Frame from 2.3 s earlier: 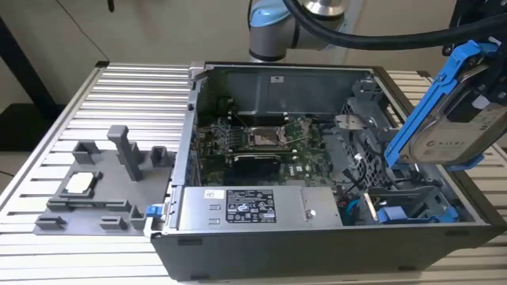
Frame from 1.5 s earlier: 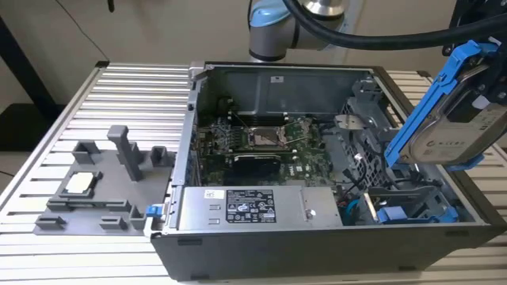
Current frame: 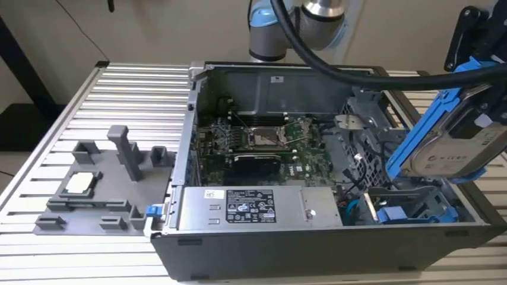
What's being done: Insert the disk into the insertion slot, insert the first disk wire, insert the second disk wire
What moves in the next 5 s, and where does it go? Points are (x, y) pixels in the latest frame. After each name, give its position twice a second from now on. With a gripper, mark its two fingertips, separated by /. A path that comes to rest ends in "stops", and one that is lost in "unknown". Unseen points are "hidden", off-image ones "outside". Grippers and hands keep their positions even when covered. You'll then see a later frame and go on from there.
hard disk in blue caddy: (463, 127) (461, 133) (459, 139) (457, 144) (453, 148) (450, 151) (446, 155) (444, 158) (441, 160) (439, 162) (436, 164)
gripper: (446, 120)/(459, 135) (446, 127)/(460, 143) (444, 132)/(457, 147) (441, 135)/(454, 151) (438, 139)/(450, 155) (434, 142)/(446, 158) (431, 145)/(443, 161) (429, 147)/(440, 163) (426, 148)/(437, 163) (423, 150)/(433, 165) (420, 153)/(431, 168)

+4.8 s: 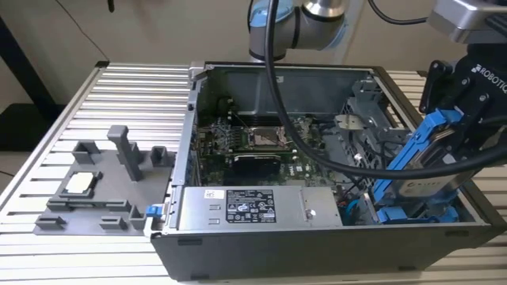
hard disk in blue caddy: (437, 163) (434, 167) (431, 170) (429, 172) (426, 174) (424, 176) (421, 178) (420, 179) (417, 183) (410, 193) (402, 204)
gripper: (421, 152)/(432, 166) (419, 154)/(429, 169) (418, 156)/(428, 171) (417, 158)/(426, 172) (414, 159)/(424, 174) (410, 162)/(420, 176) (407, 165)/(415, 179) (406, 166)/(414, 180) (406, 166)/(414, 180) (405, 163)/(416, 182) (404, 161)/(418, 183)

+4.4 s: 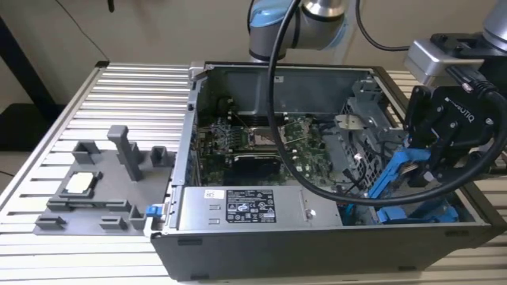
hard disk in blue caddy: (412, 191) (404, 202) (398, 209) stops
gripper: (405, 165)/(415, 181) (404, 161)/(418, 184) (407, 157)/(422, 179) (409, 152)/(424, 175) (414, 151)/(429, 172) (424, 149)/(440, 171) (432, 147)/(449, 168) (428, 143)/(446, 163) (426, 142)/(444, 161) stops

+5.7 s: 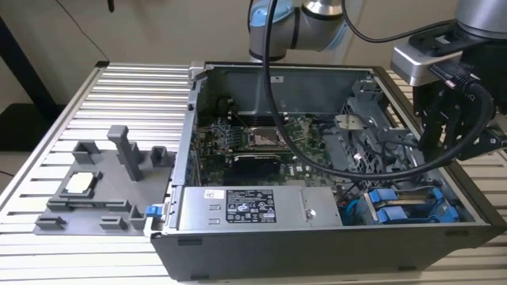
gripper: (424, 145)/(441, 164) (429, 151)/(436, 158) (430, 152)/(434, 157) (429, 154)/(434, 158) (429, 159)/(434, 164) (432, 167)/(436, 172) (429, 168)/(434, 173) (427, 168)/(431, 174) (423, 170)/(427, 175) stops

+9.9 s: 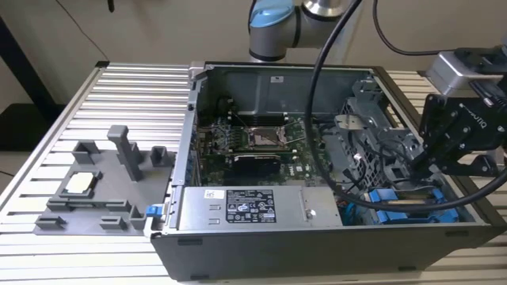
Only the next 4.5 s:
black disk wire: (392, 148) (395, 148) (398, 149) (400, 150) stops
gripper: (417, 167)/(420, 172) (420, 169)/(423, 174) (422, 174)/(425, 179) (423, 177)/(426, 182) stops

